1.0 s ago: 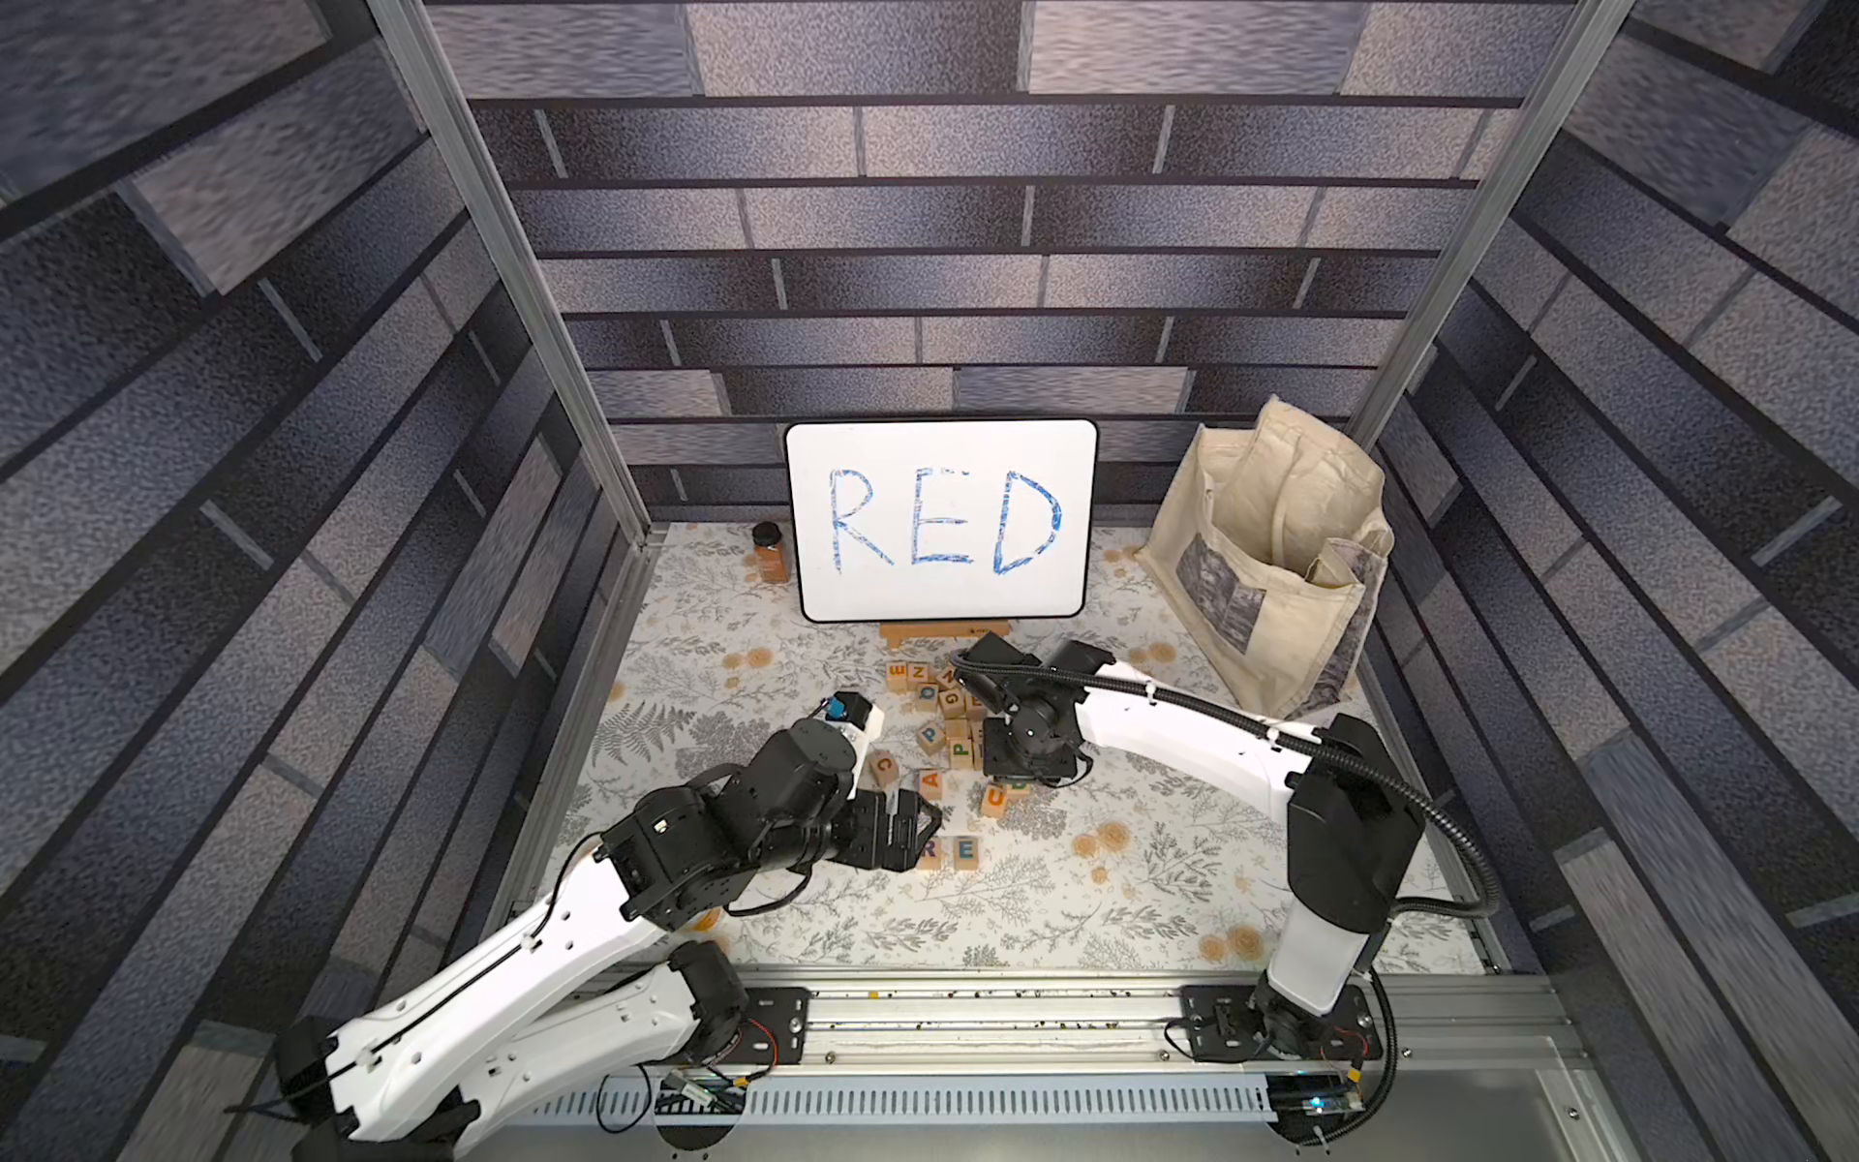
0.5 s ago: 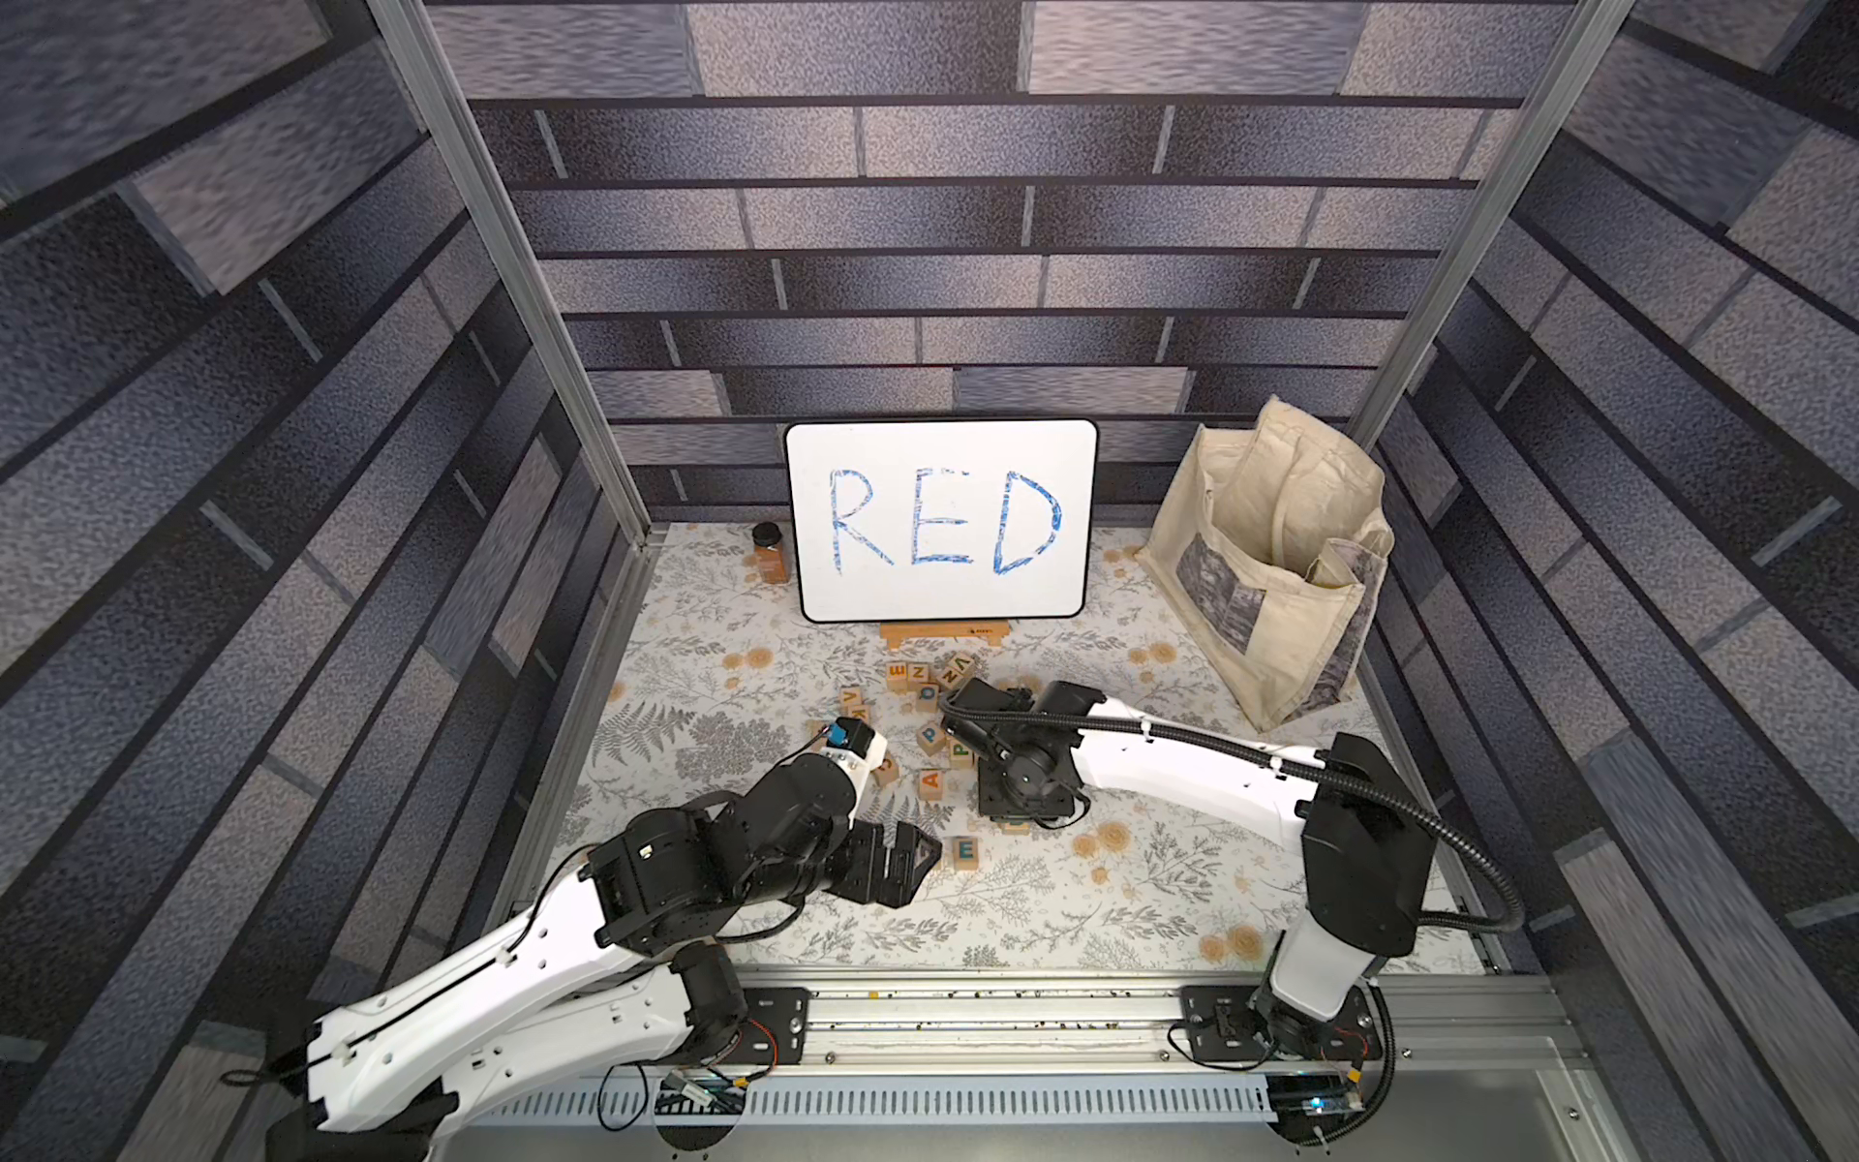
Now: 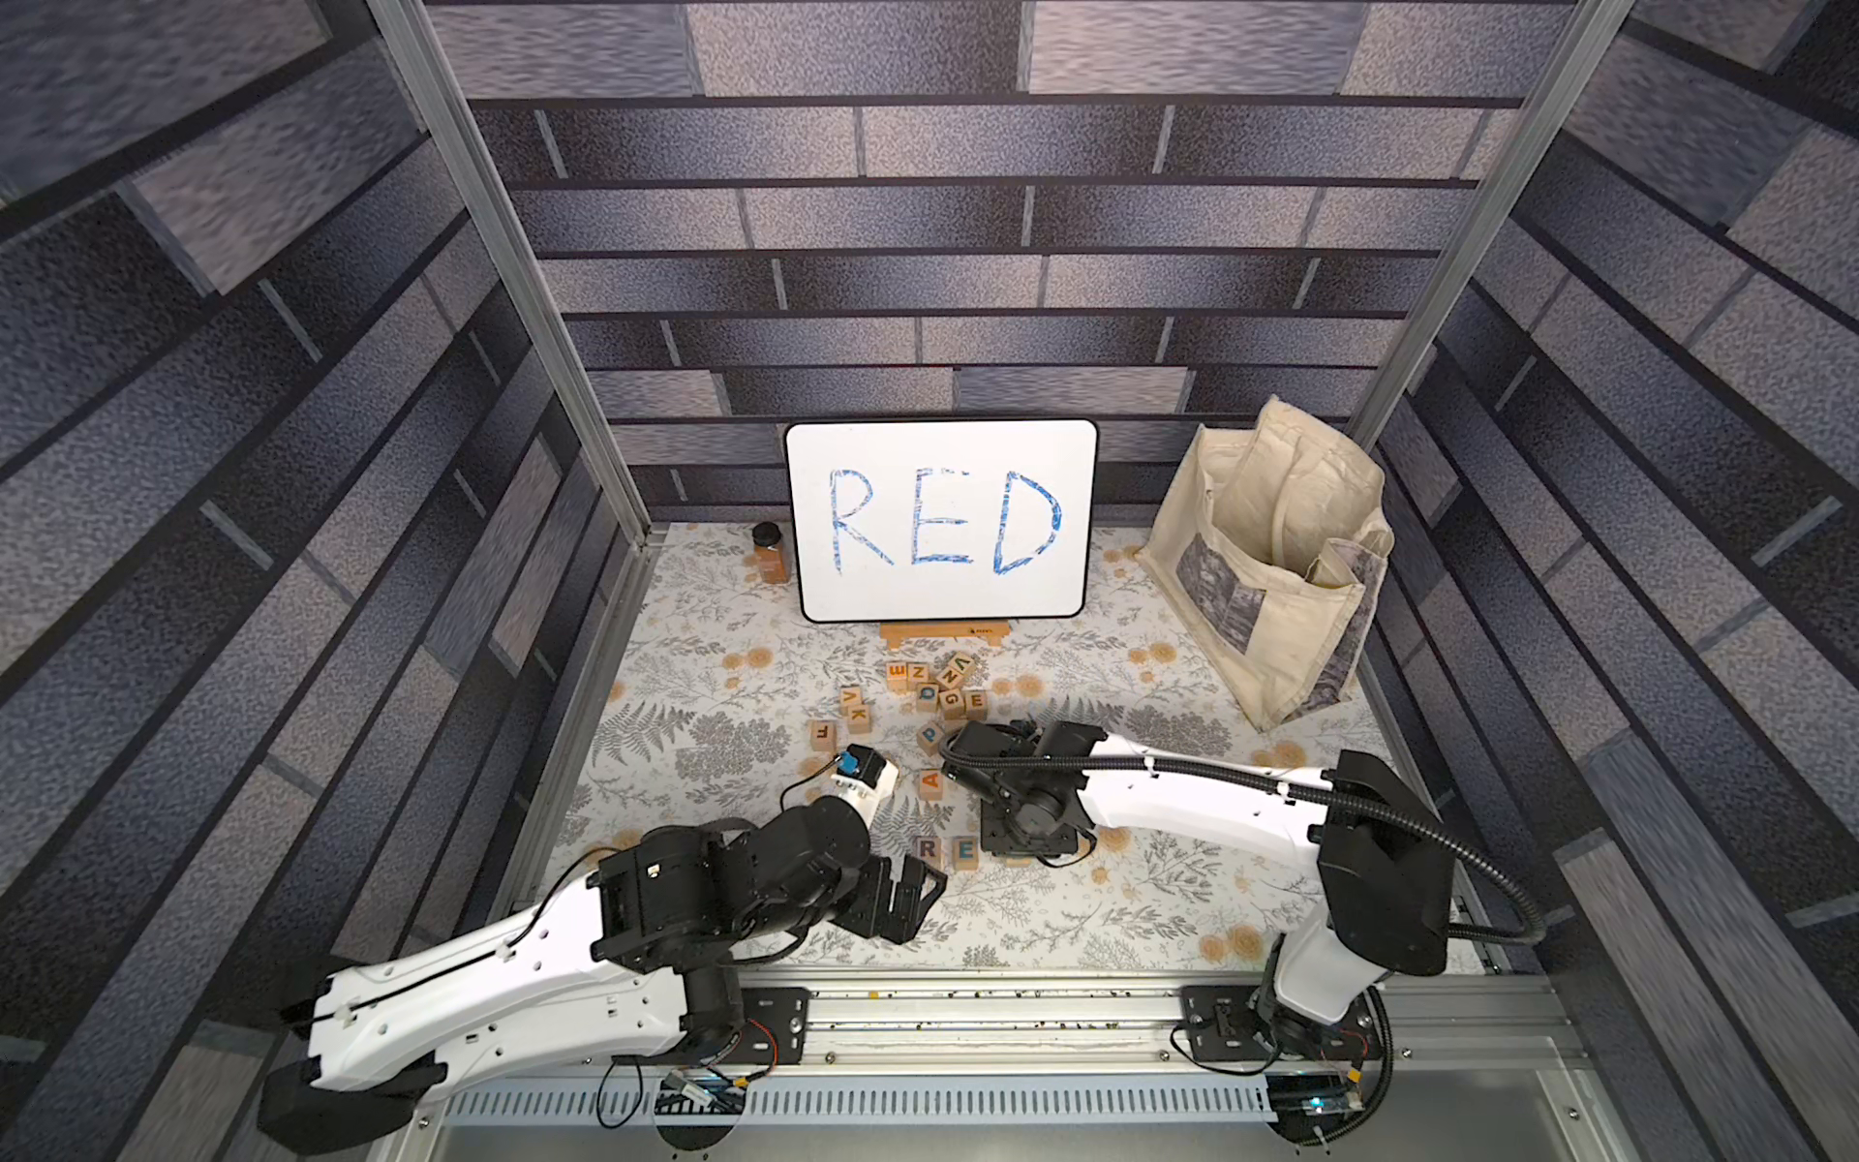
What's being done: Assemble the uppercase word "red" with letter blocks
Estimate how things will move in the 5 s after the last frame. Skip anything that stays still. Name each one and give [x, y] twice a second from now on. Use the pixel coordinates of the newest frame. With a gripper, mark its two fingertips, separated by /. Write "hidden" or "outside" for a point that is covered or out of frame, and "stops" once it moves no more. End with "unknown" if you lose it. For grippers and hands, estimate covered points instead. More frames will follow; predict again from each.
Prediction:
robot's left gripper: [870, 858]/[944, 886] [861, 866]/[936, 893] [855, 862]/[930, 888] [850, 855]/[926, 878] [848, 854]/[924, 876] [847, 855]/[922, 875] [845, 853]/[920, 873] [835, 841]/[911, 856] [812, 805]/[889, 806] [772, 752]/[848, 738] [720, 725]/[795, 708]
robot's right gripper: [1003, 842]/[1025, 842] [990, 847]/[1013, 848] [991, 853]/[1013, 853] [991, 845]/[1013, 845] [989, 843]/[1012, 844] [985, 846]/[1014, 846] [984, 846]/[1018, 846] [985, 830]/[1031, 830] [995, 791]/[1072, 789] [1057, 737]/[1135, 730] [1148, 705]/[1224, 706]

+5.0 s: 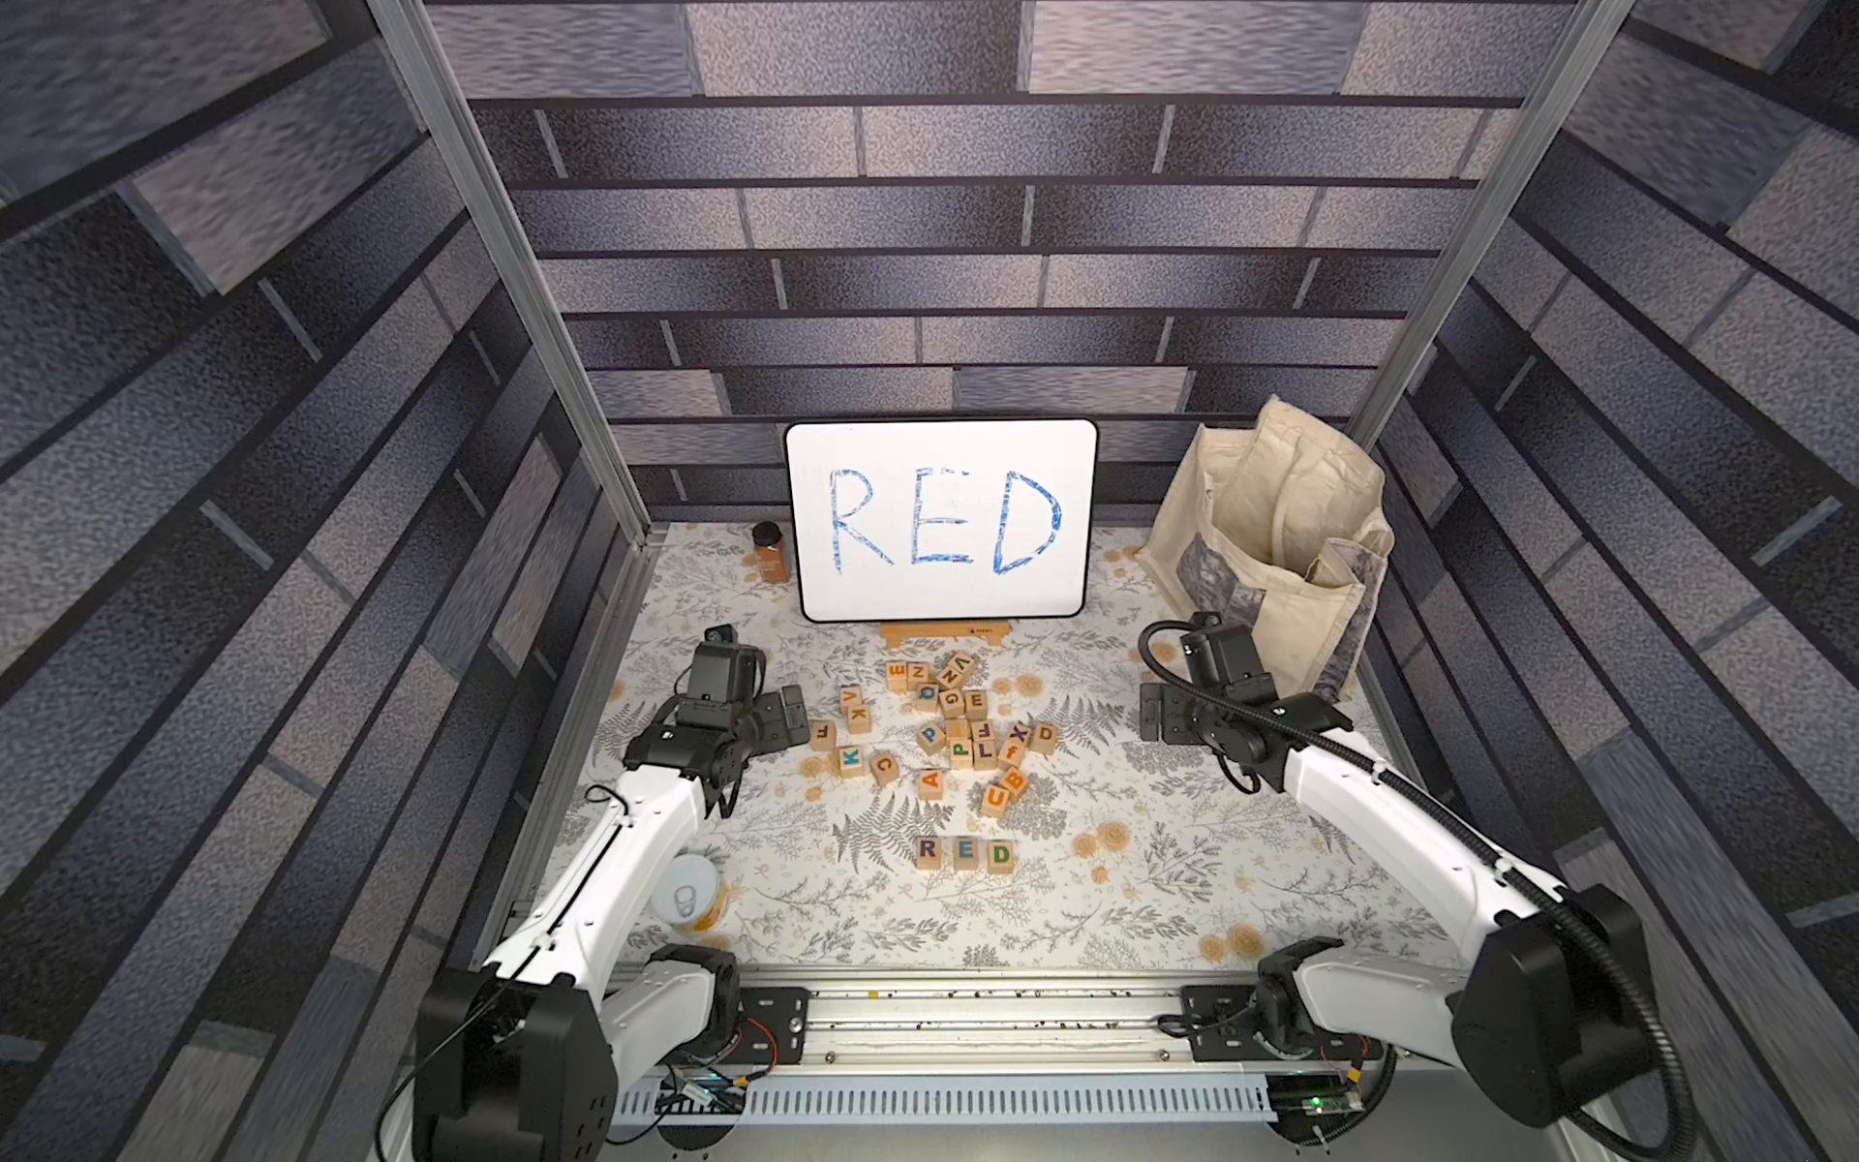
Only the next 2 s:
robot's left gripper: [720, 725]/[795, 708] [684, 714]/[753, 692] [691, 685]/[757, 669] stops
robot's right gripper: [1148, 705]/[1224, 706] [1183, 691]/[1253, 698] stops

